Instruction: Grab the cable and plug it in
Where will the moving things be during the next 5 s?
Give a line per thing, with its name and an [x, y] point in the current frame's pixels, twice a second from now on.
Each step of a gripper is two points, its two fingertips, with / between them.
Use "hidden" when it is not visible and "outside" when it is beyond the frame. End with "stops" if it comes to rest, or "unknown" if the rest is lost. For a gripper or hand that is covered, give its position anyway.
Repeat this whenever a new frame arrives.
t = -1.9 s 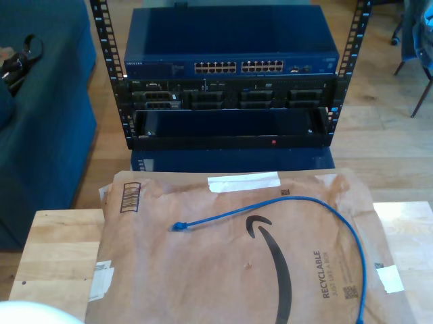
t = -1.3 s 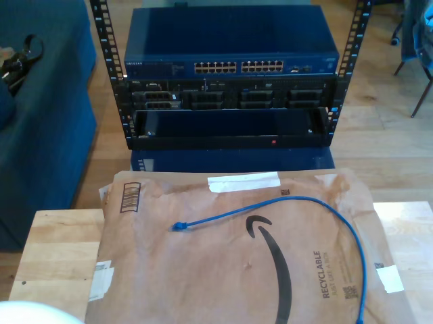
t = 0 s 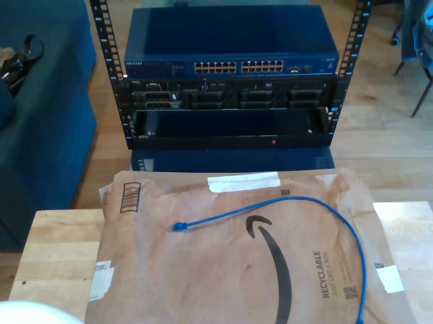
robot's left gripper: outside outside outside outside outside outside outside outside/[29, 287] [46, 305]/[47, 271] [54, 307]/[55, 274] [54, 308]/[55, 275]
robot's right gripper: outside outside outside outside outside outside outside [300, 186]/[310, 225] [210, 189]/[213, 225] [184, 206]/[187, 241] [189, 210]/[191, 238]

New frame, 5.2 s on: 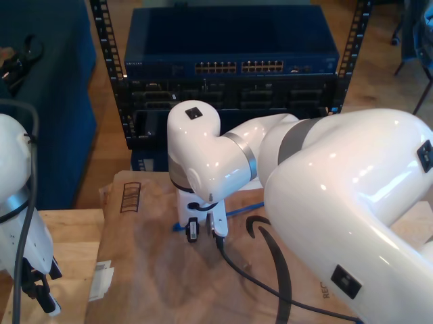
blue ethernet cable: [306, 199] [306, 199] [317, 197] [362, 188] [381, 185] [371, 178] [372, 176] [370, 176] [366, 177] [362, 178] [358, 178]
robot's left gripper: [54, 308]/[55, 275] [53, 308]/[55, 275] [71, 296]/[71, 264] [164, 228]/[166, 195] [228, 175]/[236, 137] [266, 107]/[272, 69] [280, 99]/[288, 62] [280, 86]/[283, 66] [282, 77]/[285, 63] [283, 81]/[284, 72] [283, 81]/[284, 73]
robot's right gripper: [193, 209]/[194, 235] [192, 214]/[193, 231] [198, 201]/[198, 207] [267, 151]/[266, 156] [312, 129]/[310, 134] [313, 80]/[311, 86] [311, 85]/[310, 91] [311, 85]/[309, 91] [308, 84]/[307, 90] stops

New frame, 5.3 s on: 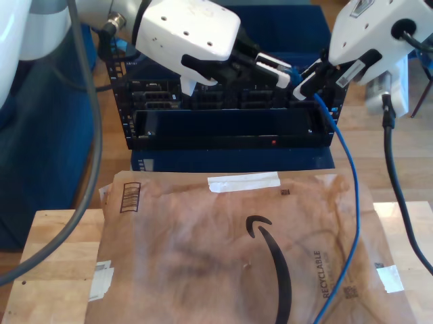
blue ethernet cable: [355, 178] [330, 167] [308, 161] [289, 158] [287, 152] [288, 150] [287, 155] [287, 155] [311, 150] [308, 150] [321, 146]
robot's left gripper: [284, 79]/[284, 74] [259, 68]/[260, 65] [201, 58]/[203, 57] [185, 53]/[188, 53] [174, 51]/[178, 51] [169, 42]/[173, 43] [167, 47]/[172, 48] [166, 49]/[172, 50] [166, 50]/[171, 51] [166, 51]/[172, 52] [151, 46]/[172, 49]
robot's right gripper: [306, 85]/[305, 90] [321, 45]/[319, 97] [306, 14]/[314, 81] [236, 6]/[245, 82] outside/[215, 80] [202, 8]/[205, 87] [192, 21]/[193, 79] [191, 30]/[191, 66] [191, 36]/[190, 57] [191, 35]/[190, 57] [190, 42]/[189, 52]

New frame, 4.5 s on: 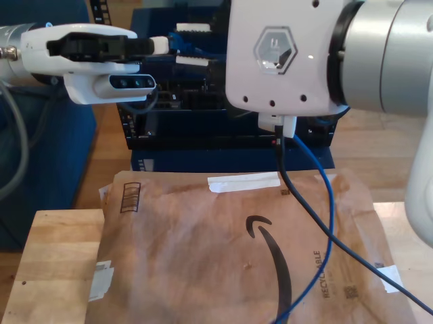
blue ethernet cable: [308, 150] [321, 146] [319, 149] [358, 174] [396, 199] [423, 217] [428, 223] [429, 234] [430, 241] stops
robot's left gripper: [166, 51]/[172, 52] [151, 46]/[172, 49] [99, 21]/[140, 28] [90, 60]/[111, 65] [18, 182]/[37, 162] outside outside outside outside outside outside
robot's right gripper: [191, 35]/[190, 57] [190, 42]/[189, 52] [186, 30]/[185, 39] [244, 57]/[243, 65] [311, 121]/[310, 126] [336, 165]/[336, 169] [345, 175]/[345, 179] [347, 195]/[347, 199] [347, 201]/[347, 205] [347, 211]/[347, 216] [347, 209]/[347, 213]

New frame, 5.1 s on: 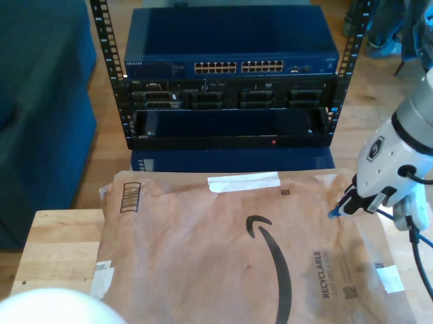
blue ethernet cable: [430, 244] [425, 227] [405, 218] [402, 218] [401, 219] [398, 205] [400, 200] [388, 179] [375, 173] [367, 177] [356, 172]
robot's right gripper: [349, 206]/[348, 210] [346, 179]/[346, 183] [308, 153]/[307, 158] [316, 133]/[315, 138] [308, 148]/[307, 154] [305, 134]/[305, 139] [321, 88]/[319, 93] [336, 74]/[334, 78] [323, 64]/[321, 69] [321, 80]/[319, 84] [300, 77]/[300, 81]

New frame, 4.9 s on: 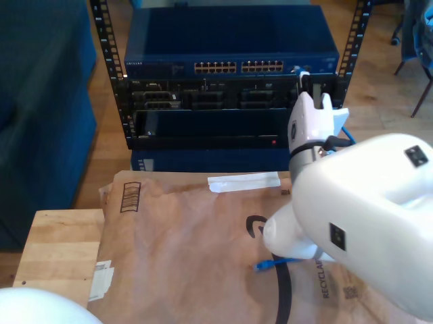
blue ethernet cable: [359, 174] [350, 167] [344, 169] [341, 170] [340, 169] [336, 168] stops
robot's right gripper: [303, 80]/[302, 83] [294, 75]/[293, 78] [284, 75]/[283, 78] [285, 74]/[284, 78] [283, 73]/[282, 77] [280, 75]/[280, 78] [280, 73]/[279, 76] [276, 74]/[275, 77] [278, 78]/[277, 81] [281, 74]/[280, 77] [279, 71]/[278, 75]

